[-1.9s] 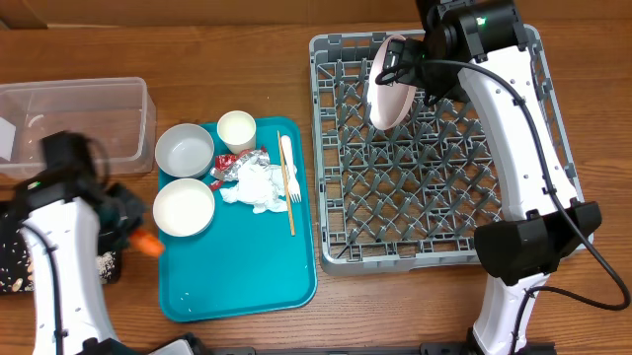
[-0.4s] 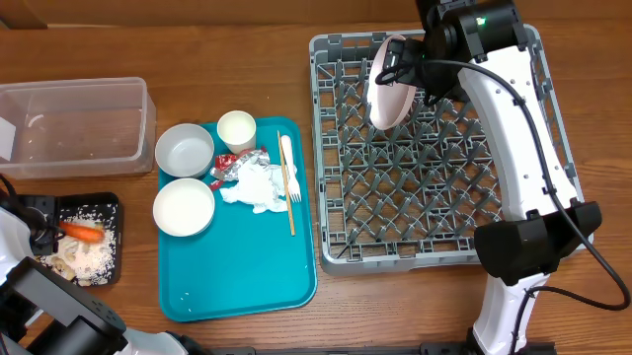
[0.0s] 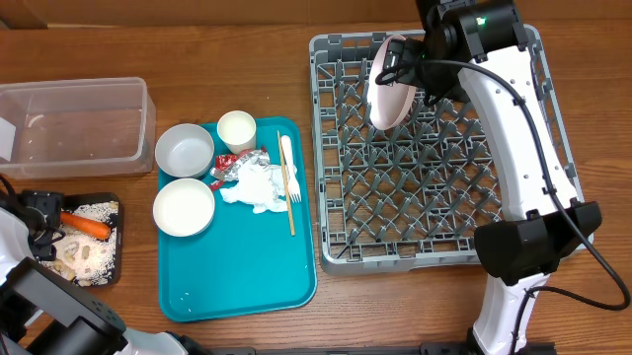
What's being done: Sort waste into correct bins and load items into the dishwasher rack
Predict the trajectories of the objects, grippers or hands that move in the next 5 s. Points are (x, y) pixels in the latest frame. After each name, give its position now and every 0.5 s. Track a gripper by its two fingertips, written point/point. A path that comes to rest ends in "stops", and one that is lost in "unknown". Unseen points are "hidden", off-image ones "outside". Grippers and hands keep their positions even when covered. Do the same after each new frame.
white bowl: (184, 207) (184, 207) (184, 207) (184, 207) (184, 207) (184, 207) (184, 208) (187, 216) (206, 209) (266, 140) (367, 78)
robot's left gripper: (51, 246)/(56, 208) (76, 225)/(80, 175) (64, 248)/(74, 196) (60, 251)/(72, 199) stops
robot's right gripper: (391, 77)/(443, 91) (391, 77)/(443, 91) (387, 75)/(438, 89) (301, 104)/(349, 112) (216, 190)/(254, 182) (199, 215)/(234, 212) (195, 230)/(227, 229) (211, 228)/(224, 228) (229, 230)/(229, 230) (253, 185)/(253, 185) (433, 71)/(433, 71)

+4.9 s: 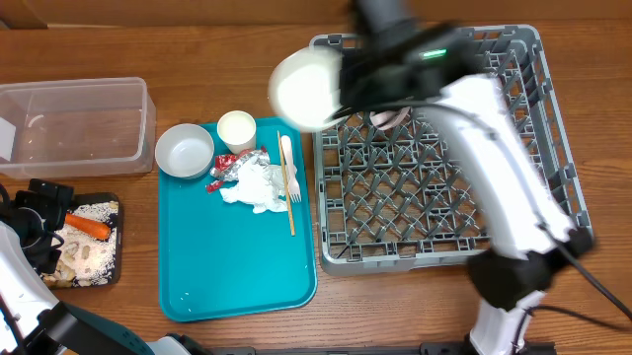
white bowl: (310, 89) (523, 48) (552, 81) (557, 101) (549, 104) (541, 103) (532, 103) (526, 103) (525, 103) (517, 107) (498, 119)
robot's right gripper: (363, 93)/(363, 93) (565, 74)/(565, 74) (581, 103)/(581, 103) (577, 115)/(577, 115) (563, 126)/(563, 126) (551, 125)/(551, 125) (537, 121)/(537, 122) (549, 109)/(550, 109) (544, 113)/(544, 113) (519, 124)/(528, 126) (452, 108)/(495, 122)

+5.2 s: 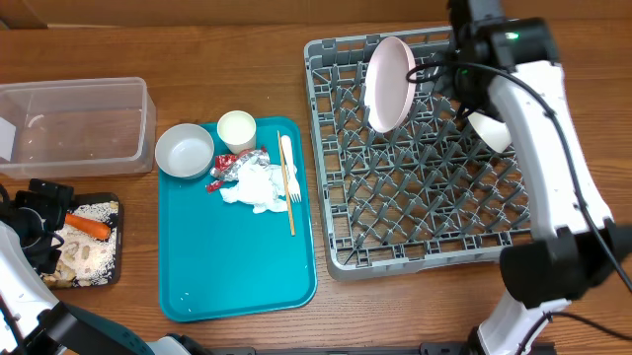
robot's left gripper: (60, 251)/(72, 199) (60, 251)/(72, 199) (60, 251)/(72, 199) (60, 251)/(72, 199) (60, 251)/(72, 199) (60, 251)/(72, 199) (102, 234)/(108, 183) (167, 205)/(202, 169) (147, 206)/(172, 161) (167, 201)/(184, 164) (165, 186)/(180, 153)
robot's right gripper: (438, 83)/(488, 107) (370, 83)/(418, 99) (243, 129)/(292, 122) (296, 105)/(347, 103) (465, 58)/(518, 85) (513, 57)/(563, 90) stops

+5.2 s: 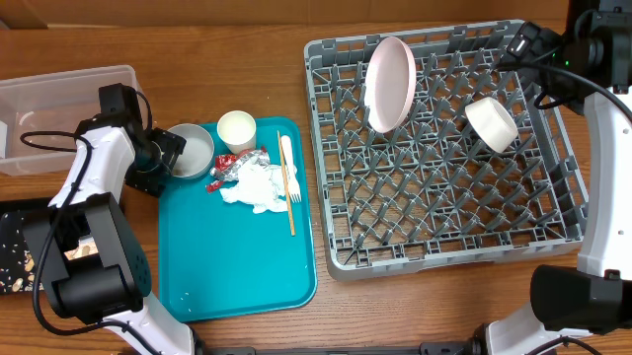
grey bowl: (185, 151) (185, 151) (185, 151) (185, 151) (191, 156) (191, 167) (183, 174) (216, 165) (252, 153) (272, 155) (286, 159)
robot's left gripper: (166, 187)/(181, 155) (163, 192)/(181, 159) (175, 192)/(192, 167) (177, 192)/(190, 171) (180, 182)/(180, 181) (178, 192)/(178, 192) (164, 199)/(164, 199) (178, 188)/(178, 188) (223, 170)/(223, 169) (245, 168)/(245, 168) (257, 174)/(257, 174)
robot's right gripper: (513, 57)/(563, 90) (513, 57)/(563, 90) (513, 57)/(563, 90) (513, 57)/(563, 90) (513, 57)/(563, 90) (513, 57)/(563, 90) (513, 57)/(563, 90) (513, 47)/(562, 80) (439, 89)/(482, 121) (334, 152)/(374, 158) (305, 177)/(339, 177)

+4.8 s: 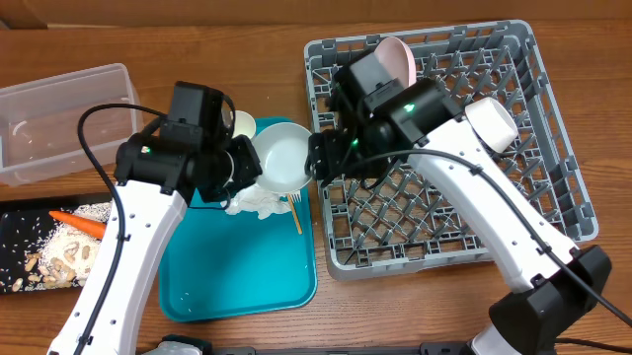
grey bowl: (283, 158) (290, 161) (297, 164) (301, 164) (374, 136) (447, 108) (491, 91) hidden hidden hidden (469, 143)
robot's left gripper: (255, 173)/(255, 172) (256, 176)/(256, 176) (270, 182)/(270, 182) (254, 191)/(294, 171) (243, 158)/(294, 139) (193, 175)/(249, 150) stops
robot's right gripper: (308, 173)/(345, 174) (313, 174)/(329, 174) (321, 171)/(334, 171) (330, 169)/(330, 169) (397, 134)/(397, 134) (508, 105)/(509, 105) (530, 123)/(530, 123) (490, 142)/(490, 142) (496, 147)/(496, 147) (469, 152)/(478, 155) (455, 137)/(479, 147)

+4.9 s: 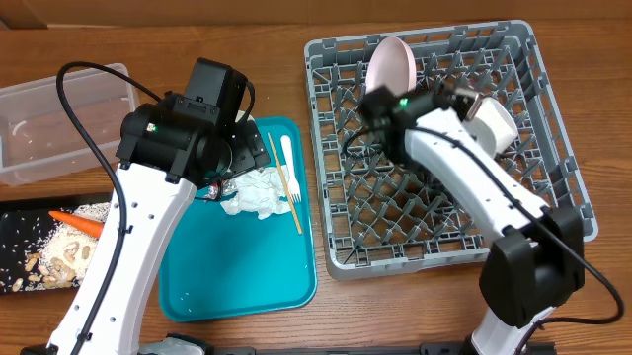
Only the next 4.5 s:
pink plate: (390, 85) (390, 85) (390, 85) (390, 85) (390, 85) (389, 81) (386, 72) stops
grey bowl: (469, 143) hidden (466, 150) (461, 148) (454, 145) (432, 141) (386, 134) (378, 155) (391, 152) (418, 156)
robot's right gripper: (459, 148)/(476, 154) (417, 132)/(460, 143) (435, 136)/(465, 144) (422, 138)/(449, 145) (433, 144)/(433, 144) (392, 131)/(392, 131) (373, 125)/(374, 125) (367, 146)/(367, 146) (386, 136)/(389, 138) (411, 131)/(414, 134)

